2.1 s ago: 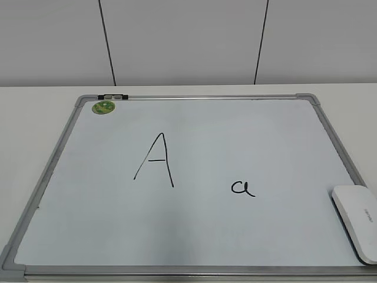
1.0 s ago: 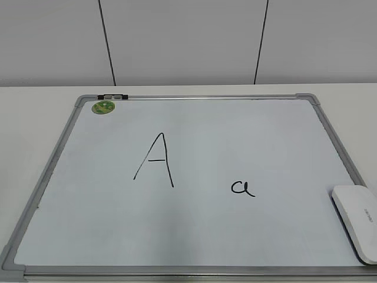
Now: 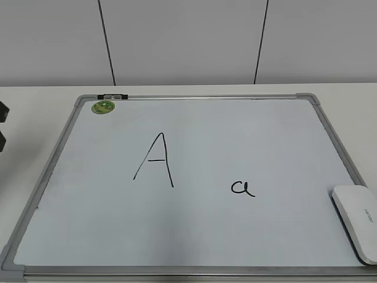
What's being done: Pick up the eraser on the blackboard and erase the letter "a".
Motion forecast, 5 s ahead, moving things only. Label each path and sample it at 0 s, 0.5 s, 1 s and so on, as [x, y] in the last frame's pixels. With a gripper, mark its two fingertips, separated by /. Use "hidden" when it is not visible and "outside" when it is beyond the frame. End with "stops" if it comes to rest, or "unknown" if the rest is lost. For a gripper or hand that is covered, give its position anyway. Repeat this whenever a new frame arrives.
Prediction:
robot's left gripper: [2, 131]/[18, 130] [27, 123]/[42, 123] [24, 141]/[38, 142] [43, 136]/[56, 137] [51, 150]/[63, 151] [55, 158]/[67, 158] [62, 159]/[64, 159] stops
robot's right gripper: outside outside outside outside outside outside outside outside outside outside [359, 224]/outside

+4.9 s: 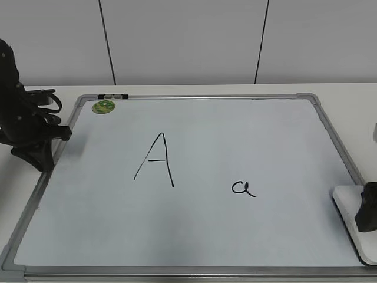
white eraser: [361, 224] [361, 224] [361, 224] [361, 224] [360, 224] [356, 221] [338, 192] [311, 179] [279, 174] [263, 171] [260, 168]
robot's right gripper: [362, 230]/outside [349, 217]/outside [344, 222]/outside [343, 226]/outside [347, 226]/outside [343, 223]/[375, 224] [322, 188]/[353, 186] [272, 167]/[300, 161] [253, 173]/[279, 167] [246, 171]/[272, 166] [243, 168]/[269, 163]

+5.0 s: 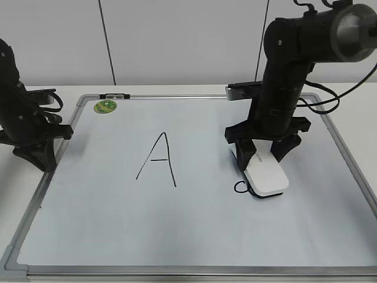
white eraser: [260, 168] [257, 175] [240, 183] [249, 177] [266, 166] [256, 169] [218, 178] [238, 166] [275, 154] [327, 144] [342, 148]
robot's right gripper: [243, 168]/[268, 163] [242, 176]/[267, 171] [221, 187]/[247, 179] [224, 186]/[249, 178] [254, 166]/[280, 162] [237, 173]/[262, 168] [196, 179]/[222, 174] [221, 169]/[246, 160] [244, 151]/[269, 140] [317, 123]/[347, 121] [323, 153]/[352, 152]

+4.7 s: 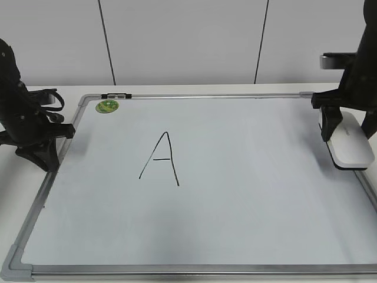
white eraser: [346, 140] [339, 152] [338, 157] stops
robot's left gripper: [68, 159]/[71, 159] [68, 159]/[71, 159] [68, 159]/[71, 159] [68, 159]/[71, 159] [68, 159]/[71, 159] [68, 159]/[72, 159] [50, 138]/[80, 137] [38, 122]/[66, 122] [0, 51]/[34, 56] outside outside
robot's right gripper: [326, 140]/[356, 140] [320, 157]/[348, 157] [322, 158]/[350, 157] [323, 158]/[351, 156] [323, 158]/[351, 156] [320, 153]/[355, 151] [318, 127]/[353, 126] [324, 94]/[356, 97] [338, 59]/[373, 64] outside outside

